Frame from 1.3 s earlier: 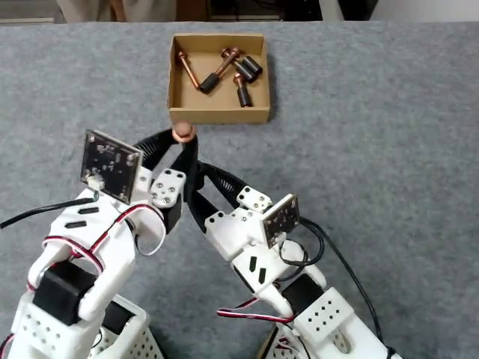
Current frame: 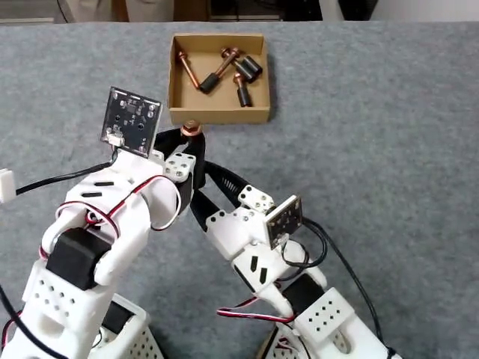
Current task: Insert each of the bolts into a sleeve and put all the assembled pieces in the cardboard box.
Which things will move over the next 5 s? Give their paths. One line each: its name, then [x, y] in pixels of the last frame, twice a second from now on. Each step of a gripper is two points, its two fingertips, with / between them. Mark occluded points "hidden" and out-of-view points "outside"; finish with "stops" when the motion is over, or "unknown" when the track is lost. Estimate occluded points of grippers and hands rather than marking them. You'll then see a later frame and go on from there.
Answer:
copper bolt: [194, 144] hidden hidden [228, 151] [237, 127] [235, 94] [232, 79] [230, 70] [232, 71] stops
black cylindrical sleeve: [198, 176] hidden hidden [227, 153] [236, 128] [234, 96] [231, 80] [228, 72] [228, 83] [228, 92] [228, 92]
left gripper: [184, 131]/[201, 134] [178, 134]/[207, 140] [172, 136]/[213, 145] [123, 130]/[136, 133] [93, 148]/[99, 149] [87, 154]/[93, 154] [90, 156]/[97, 155] [93, 157]/[103, 156] [95, 159]/[109, 157] [97, 161]/[114, 158] [100, 165]/[117, 162]
right gripper: [189, 174]/[204, 164] [189, 174]/[206, 165] [190, 175]/[207, 166] [210, 153]/[231, 147] [225, 123]/[245, 118] [223, 92]/[241, 88] [220, 73]/[239, 70] [219, 63]/[238, 61] [223, 74]/[240, 71] [229, 91]/[242, 87] [242, 132]/[248, 130]

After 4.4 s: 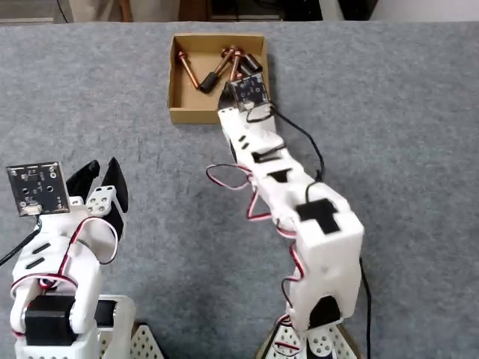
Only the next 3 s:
left gripper: [97, 160]/[114, 157] [99, 164]/[116, 161] [107, 171]/[123, 169] [115, 185]/[131, 183] [124, 223]/[141, 221] [128, 235]/[144, 234] [128, 236]/[144, 235]
right gripper: [227, 82]/[241, 79] [239, 123]/[247, 121] [253, 145]/[258, 144] [264, 167]/[270, 166] [276, 206]/[281, 204] [278, 230]/[284, 227] [278, 233]/[284, 230]

